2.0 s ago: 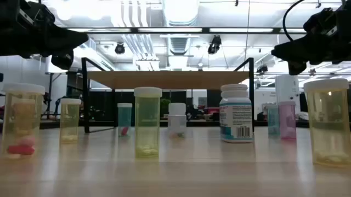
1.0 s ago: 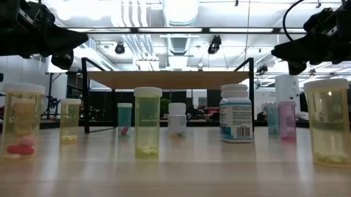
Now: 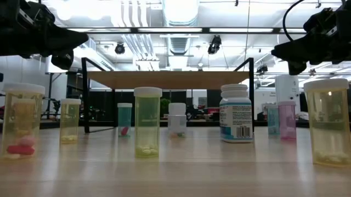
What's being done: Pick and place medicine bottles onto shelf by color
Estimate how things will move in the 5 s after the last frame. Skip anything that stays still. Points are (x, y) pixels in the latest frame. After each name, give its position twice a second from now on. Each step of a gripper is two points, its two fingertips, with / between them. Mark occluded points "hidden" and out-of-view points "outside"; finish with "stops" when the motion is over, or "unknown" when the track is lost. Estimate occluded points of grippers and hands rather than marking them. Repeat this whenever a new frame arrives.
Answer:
robot's left gripper: (89, 45)/(89, 45) (89, 45)/(89, 45) (89, 45)/(89, 45) (89, 45)/(89, 45) outside outside outside (58, 42)/(58, 42) (22, 46)/(34, 45) (14, 77)/(38, 81) (14, 95)/(40, 98)
robot's right gripper: (273, 68)/(270, 70) (273, 68)/(270, 70) (273, 68)/(270, 70) (273, 65)/(271, 71) (269, 37)/(267, 43) (273, 9)/(271, 15) outside (276, 1)/(274, 7) stops

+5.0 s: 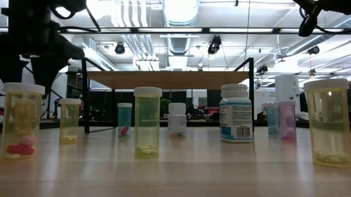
orange pill bottle: (24, 121) (24, 121) (32, 109) (35, 75) hidden (140, 2) (135, 28) (128, 52) (123, 63) (120, 70) (120, 70)
robot's left gripper: (14, 95)/(40, 98) (16, 105)/(39, 108) (25, 95)/(44, 95) (33, 53)/(49, 48) outside outside (128, 32)/(136, 26) (120, 51)/(126, 52) (115, 60)/(122, 61) (117, 57)/(125, 58) outside
robot's right gripper: (276, 2)/(274, 8) (275, 4)/(273, 10) (275, 6)/(273, 12) (274, 7)/(272, 13) (274, 7)/(273, 13) (273, 9)/(272, 14) (273, 9)/(271, 15) (273, 9)/(271, 15) (273, 9)/(271, 15) (273, 9)/(271, 15) (270, 13)/(269, 19)

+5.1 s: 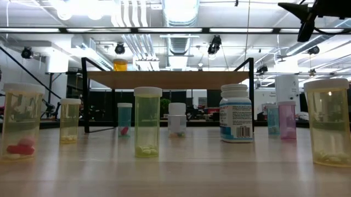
white bottle with blue label: (236, 113) (236, 113) (236, 113) (236, 113) (236, 113) (236, 113) (236, 113) (235, 113) (228, 113) (216, 56) (210, 14)
robot's right gripper: (269, 12)/(268, 17) outside outside outside outside (253, 36)/(279, 45) (223, 80)/(252, 84) (217, 90)/(246, 94) (211, 104)/(232, 109) (209, 84)/(225, 90) outside

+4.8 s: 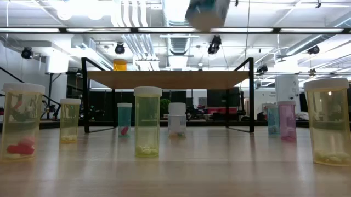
white bottle with blue label: (210, 4) (211, 28) (212, 53) (211, 67) (210, 68) stops
robot's left gripper: outside outside outside outside outside outside outside outside outside outside (105, 62)/(139, 50)
robot's right gripper: outside/(213, 1) (214, 14)/(210, 17) (212, 51)/(208, 53) (211, 61)/(207, 63) (209, 60)/(204, 63) (213, 36)/(212, 39) (215, 64)/(215, 64) (214, 64)/(214, 64) (200, 11)/(200, 11) outside outside

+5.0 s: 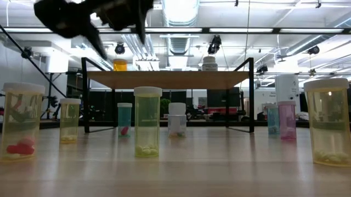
small yellow pill bottle: (70, 121) (70, 121) (70, 121) (70, 121) (126, 33) (153, 3) (143, 29) (134, 55) (129, 63) stops
robot's left gripper: (105, 62)/(139, 50) (58, 92)/(87, 94) (56, 108)/(81, 113) (64, 110)/(77, 112) (121, 23)/(133, 16) (142, 5)/outside (136, 43)/(139, 41) (129, 54)/(132, 54) (127, 58)/(130, 57) (126, 59)/(131, 58) (128, 42)/(136, 38)
robot's right gripper: outside outside outside outside outside outside (230, 10)/(230, 10) (229, 12)/(229, 12) (229, 12)/(229, 12) (229, 12)/(229, 12) outside

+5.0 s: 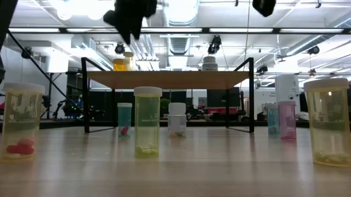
pink pill bottle: (287, 120) (287, 120) (287, 120) (287, 120) (287, 120) (271, 94) (206, 17) (212, 43) (197, 53) (182, 63) (176, 67)
robot's left gripper: (128, 42)/(136, 38) outside outside outside outside outside outside outside outside stops
robot's right gripper: outside (267, 3)/(267, 3) (303, 92)/(309, 93) (275, 116)/(302, 120) (278, 121)/(293, 123) (267, 81)/(276, 85) (210, 23)/(215, 27) (203, 38)/(208, 41) (180, 54)/(185, 57) (172, 65)/(176, 67) (174, 67)/(178, 68)

